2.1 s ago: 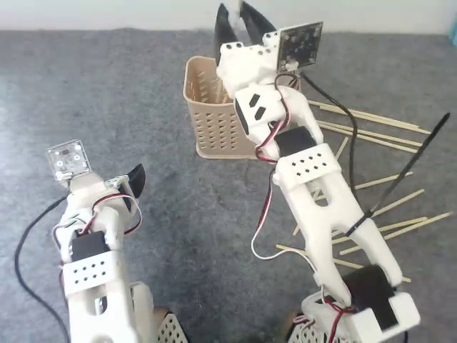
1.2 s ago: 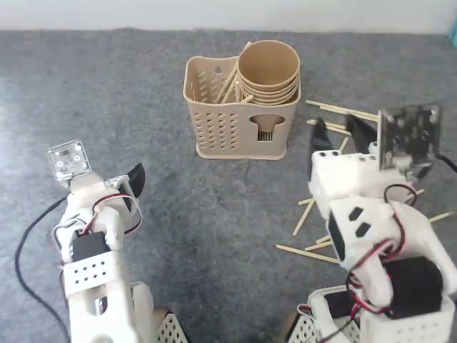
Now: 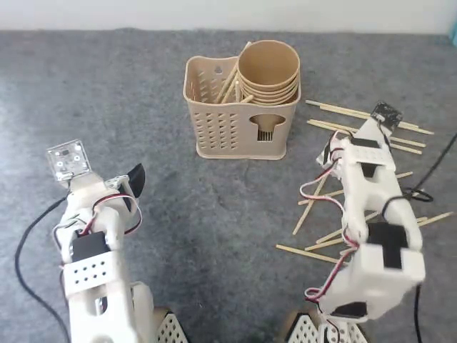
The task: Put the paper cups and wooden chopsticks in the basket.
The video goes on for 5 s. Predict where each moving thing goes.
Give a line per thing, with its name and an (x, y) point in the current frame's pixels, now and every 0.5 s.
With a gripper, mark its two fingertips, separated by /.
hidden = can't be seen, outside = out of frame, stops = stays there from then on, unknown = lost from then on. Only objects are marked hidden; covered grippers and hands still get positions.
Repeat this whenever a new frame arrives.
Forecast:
wooden chopstick: (321, 186) (319, 182) (336, 165) (369, 129) (334, 46) (248, 44) (214, 72) (213, 81) (212, 87) stops
right gripper: (330, 157)/(347, 169) (332, 157)/(341, 164) (350, 144)/(355, 148) (383, 112)/(388, 116) (356, 14)/(365, 17) (261, 1)/(273, 0) (219, 6)/(240, 2) (311, 31)/(325, 25) (380, 62)/(391, 60) (379, 101)/(396, 113) (366, 116)/(382, 125)

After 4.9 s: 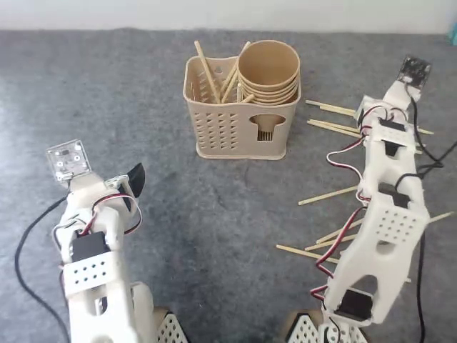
wooden chopstick: (362, 114) (360, 120) (358, 123) (358, 123) (358, 131) (357, 167) (361, 182) (362, 187) stops
wooden chopstick: (376, 120) (375, 127) (369, 159) (369, 159) (369, 160) (370, 171) (367, 193) (366, 197) stops
wooden chopstick: (368, 133) (368, 133) (362, 161) (362, 161) (362, 163) (363, 174) (364, 195) (364, 199) stops
wooden chopstick: (364, 137) (364, 137) (361, 165) (361, 165) (361, 167) (361, 175) (358, 189) stops
wooden chopstick: (356, 188) (356, 188) (356, 188) (356, 188) (356, 188) (359, 190) (374, 203) (381, 214) stops
right gripper: (364, 113)/(381, 124) (370, 124)/(386, 126) (364, 154)/(380, 156) (371, 114)/(387, 118) (366, 128)/(383, 131) (367, 164)/(383, 167) (381, 186)/(398, 190) (394, 207)/(412, 208) (396, 218)/(420, 215) (391, 222)/(410, 199) (371, 216)/(387, 188)

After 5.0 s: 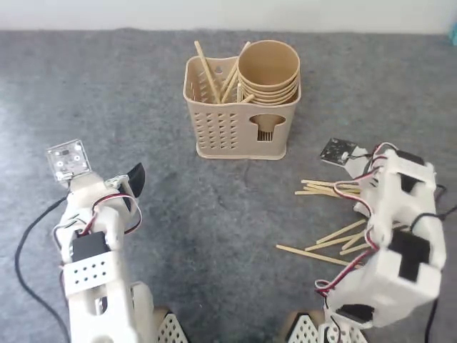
wooden chopstick: (362, 187) (364, 194) (381, 173) (387, 144) (377, 144) (345, 159) (323, 155) hidden hidden (323, 155) hidden
wooden chopstick: (366, 197) (359, 190) (376, 169) (385, 142) (376, 139) (346, 150) (331, 160) hidden hidden (328, 162) (328, 162)
wooden chopstick: (364, 199) (359, 193) (374, 170) (384, 142) (386, 114) (368, 82) (336, 58) (284, 36) (240, 36) (220, 59) (220, 94)
wooden chopstick: (357, 191) (353, 193) (373, 171) (382, 143) (385, 120) (366, 86) (335, 60) (281, 37) (238, 37) (222, 60) (227, 93)
wooden chopstick: (382, 216) (381, 222) (391, 232) (398, 257) stops
wooden chopstick: (371, 217) (374, 227) stops
right gripper: (371, 216)/(387, 188) (371, 204)/(376, 196) (387, 184)/(393, 178) (384, 153)/(392, 151) (380, 120)/(389, 121) (361, 81)/(372, 84) (329, 47)/(342, 51) (275, 24)/(291, 27) (234, 24)/(247, 25) (223, 36)/(234, 35) (246, 51)/(255, 48)

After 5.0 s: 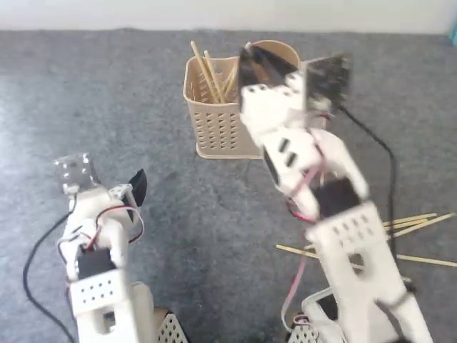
wooden chopstick: hidden hidden (323, 155) (322, 155) (320, 154) (319, 154) (337, 139) (368, 78) (288, 28) (253, 36) (234, 65)
wooden chopstick: (328, 162) (328, 162) (328, 162) (327, 159) (325, 155) (322, 153) (339, 139) (370, 79) (291, 30) (257, 40) (238, 71)
left gripper: (101, 186)/(143, 169) (120, 191)/(163, 182) (138, 195)/(183, 196) (140, 194)/(169, 195) (140, 193)/(152, 192) (140, 192)/(148, 191) (140, 191)/(147, 190) (137, 188)/(144, 187) (138, 191)/(145, 190) (142, 195)/(149, 194) (146, 199)/(154, 199)
right gripper: (243, 48)/(252, 45) (286, 98)/(301, 97) (328, 147)/(350, 148) (326, 151)/(342, 152) (319, 152)/(330, 152) (316, 149)/(324, 149) (334, 131)/(342, 132) (365, 76)/(376, 78) (288, 16)/(302, 16) (252, 2)/(268, 1) (230, 5)/(249, 2)

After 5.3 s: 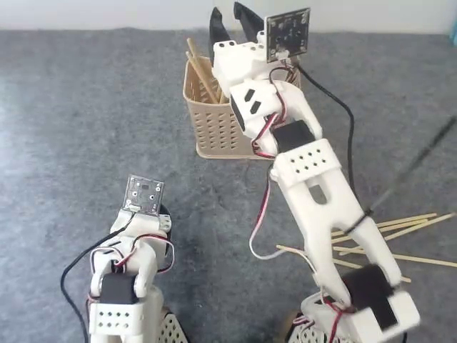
wooden chopstick: (374, 227) (374, 227) (374, 227) (374, 227) (374, 227) (374, 227) (375, 225) (378, 224) (373, 201) (357, 142) (340, 84)
wooden chopstick: (396, 233) (396, 233) (396, 233) (396, 233) (396, 233) (396, 233) (397, 232) (393, 226) (382, 196) (366, 134) (350, 73)
right gripper: (216, 7)/(236, 2) (287, 63)/(310, 56) (355, 183)/(380, 187) (370, 226)/(390, 243) (376, 223)/(395, 243) (383, 221)/(399, 244) (385, 218)/(400, 239) (386, 217)/(396, 231) (379, 192)/(386, 200) (363, 129)/(374, 139) (347, 67)/(362, 77)

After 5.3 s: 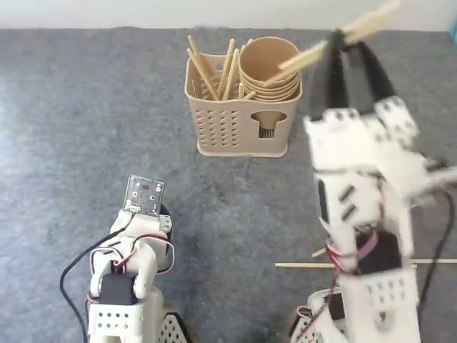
wooden chopstick: (330, 49) (292, 55) (254, 62) (241, 76) (235, 93) (230, 106) stops
wooden chopstick: (340, 36) (299, 47) (258, 58) (245, 75) (238, 94) (233, 109) stops
right gripper: (338, 30)/(354, 41) (294, 19)/(314, 23) (249, 9)/(274, 6) (283, 55)/(306, 58) (336, 116)/(357, 128) (379, 174)/(397, 192) (383, 217)/(398, 235) (387, 218)/(402, 236) (392, 219)/(406, 237) (391, 212)/(404, 229) (387, 211)/(398, 225)

